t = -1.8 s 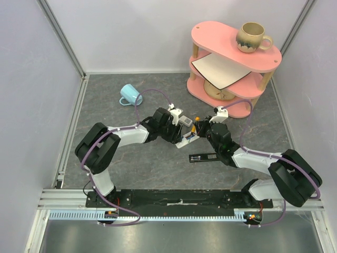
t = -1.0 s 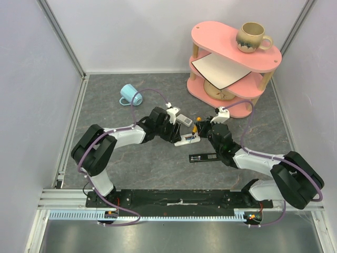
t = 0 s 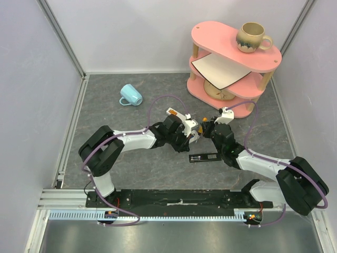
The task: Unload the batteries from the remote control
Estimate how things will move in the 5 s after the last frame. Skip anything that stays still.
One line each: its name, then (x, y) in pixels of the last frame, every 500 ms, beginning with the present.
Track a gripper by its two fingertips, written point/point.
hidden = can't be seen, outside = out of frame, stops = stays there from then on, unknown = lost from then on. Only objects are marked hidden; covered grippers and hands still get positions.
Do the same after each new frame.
white remote control: (187, 140) (187, 140) (187, 139) (187, 138) (187, 138) (187, 139) (187, 139) (187, 141) (189, 148) (192, 157) (192, 157)
orange-handled screwdriver: (201, 129) (201, 129) (198, 127) (194, 125) (192, 126) (192, 127) (192, 128) (191, 130) (188, 131) (189, 130) (197, 129)
blue battery: hidden (187, 140) (187, 140) (186, 140) (186, 140) (186, 140) (186, 140) (185, 141) (180, 145) (170, 151) (170, 151)
robot's left gripper: (189, 150)/(189, 150) (180, 141)/(180, 141) (177, 137)/(177, 137) (180, 138)/(180, 138) (181, 144)/(181, 144) (182, 145)/(182, 145) (182, 145)/(182, 145) (182, 145)/(182, 145) (183, 144)/(183, 144) (180, 142)/(182, 143) (179, 145)/(184, 150)
robot's right gripper: (204, 122)/(204, 122) (204, 122)/(204, 122) (200, 122)/(200, 122) (197, 118)/(197, 118) (196, 120)/(196, 120) (193, 120)/(193, 120) (196, 122)/(196, 122) (195, 123)/(195, 123) (189, 125)/(189, 125) (190, 124)/(190, 124) (201, 118)/(201, 118)

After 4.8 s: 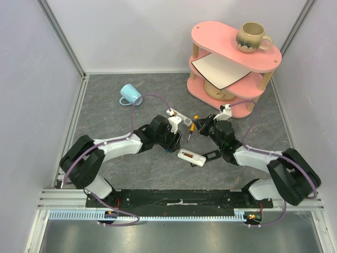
white remote control: (192, 157) (192, 157) (195, 156) (197, 151) (197, 149) hidden hidden hidden hidden hidden hidden
orange-handled screwdriver: (192, 129) (208, 129) (213, 131) (214, 132) (218, 132) (219, 135) (218, 137) (217, 139) (215, 139) stops
robot's left gripper: (173, 142)/(180, 147) (188, 161)/(188, 161) (186, 160)/(186, 160) (201, 144)/(201, 144) (204, 148)/(211, 156) (198, 155)/(204, 163) (190, 159)/(196, 167) (195, 158)/(198, 163) (193, 156)/(198, 163) stops
robot's right gripper: (195, 120)/(195, 120) (213, 120)/(213, 120) (216, 124)/(216, 124) (217, 124)/(217, 124) (222, 123)/(222, 123) (226, 125)/(226, 125) (224, 128)/(224, 128) (219, 130)/(219, 130) (213, 132)/(213, 132) (212, 131)/(212, 131) (215, 130)/(215, 130)

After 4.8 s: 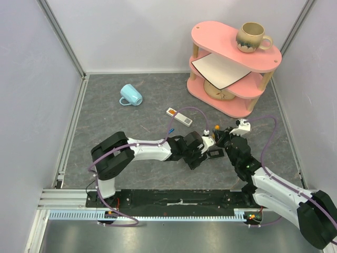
black remote control: (209, 155) (208, 155) (206, 156) (205, 156) (201, 152) (199, 152) (202, 151) stops
orange-handled screwdriver: (213, 139) (212, 139) (210, 144) (210, 147) (211, 145) (208, 143) (203, 143) (194, 144) (190, 142) (192, 142) (193, 144)
robot's left gripper: (192, 153)/(199, 165) (194, 158)/(198, 166) (195, 158)/(199, 166) (196, 159)/(200, 164) (191, 154)/(195, 159) (186, 152)/(193, 160) (184, 144)/(191, 152) (191, 151)/(195, 157) (193, 152)/(193, 153) (193, 155)/(193, 155) (193, 155)/(194, 155)
robot's right gripper: (215, 130)/(215, 130) (213, 131)/(213, 131) (211, 136)/(211, 136) (211, 139)/(211, 139) (215, 139)/(215, 139) (213, 134)/(213, 134) (207, 135)/(207, 135) (195, 139)/(195, 139) (192, 135)/(192, 135) (195, 128)/(204, 127) (191, 136)/(194, 134)

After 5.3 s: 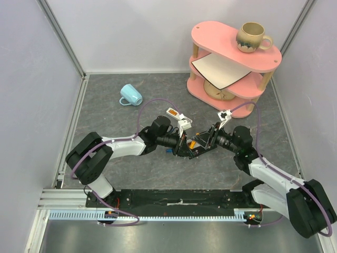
orange-handled screwdriver: (193, 144) (193, 144) (198, 144) (203, 143) (208, 143) (207, 142) (206, 142) (207, 142) (207, 141) (207, 142) (206, 145)
robot's left gripper: (193, 155)/(194, 156) (193, 156)/(193, 156) (186, 149)/(192, 157) (185, 156)/(193, 164) (189, 150)/(195, 156) stops
robot's right gripper: (192, 137)/(195, 136) (195, 137)/(195, 137) (207, 133)/(207, 133) (213, 133)/(213, 133) (212, 136)/(212, 136) (211, 134)/(211, 134) (209, 134)/(209, 134) (212, 133)/(212, 133) (210, 133)/(210, 133) (211, 134)/(211, 134) (209, 139)/(209, 139)

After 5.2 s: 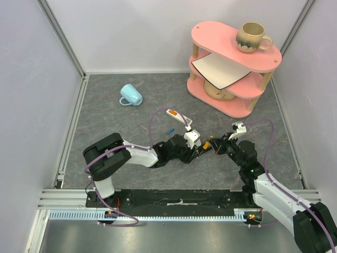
orange-handled screwdriver: (206, 145) (207, 143) (206, 143) (202, 143) (201, 145) (202, 145) (202, 145) (202, 144) (203, 143) (201, 140) (195, 144)
robot's left gripper: (191, 151)/(196, 157) (191, 152)/(196, 157) (191, 152)/(196, 157) (190, 152)/(195, 157) (184, 154)/(191, 162) (183, 155)/(188, 160) (184, 156)/(188, 160) (184, 156)/(190, 162) (186, 156)/(191, 161) stops
robot's right gripper: (209, 138)/(209, 138) (211, 136)/(211, 136) (210, 136)/(210, 136) (204, 137)/(204, 137) (205, 137)/(205, 137) (206, 137)/(206, 137) (207, 137)/(207, 137) (205, 137)/(205, 137) (205, 136)/(205, 136) (203, 133)/(203, 133) (197, 139)/(197, 139)

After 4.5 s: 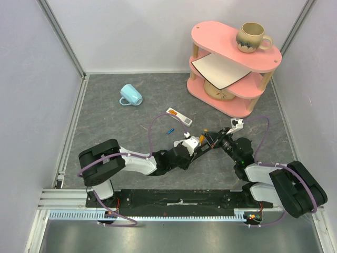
orange-handled screwdriver: (201, 140) (195, 144) (200, 146) (203, 145) (205, 143) (205, 143) (205, 142) (205, 141) (201, 141) (190, 144) (195, 141)
robot's left gripper: (186, 156)/(192, 161) (188, 156)/(193, 161) (179, 160)/(188, 168) (175, 161)/(183, 168) stops
robot's right gripper: (202, 133)/(202, 133) (197, 139)/(197, 139) (205, 135)/(205, 135) (206, 137)/(206, 137) (209, 134)/(209, 134) (211, 135)/(211, 135) (210, 133)/(210, 133) (209, 132)/(209, 132) (206, 131)/(206, 131) (192, 136)/(192, 136) (197, 131)/(197, 131)

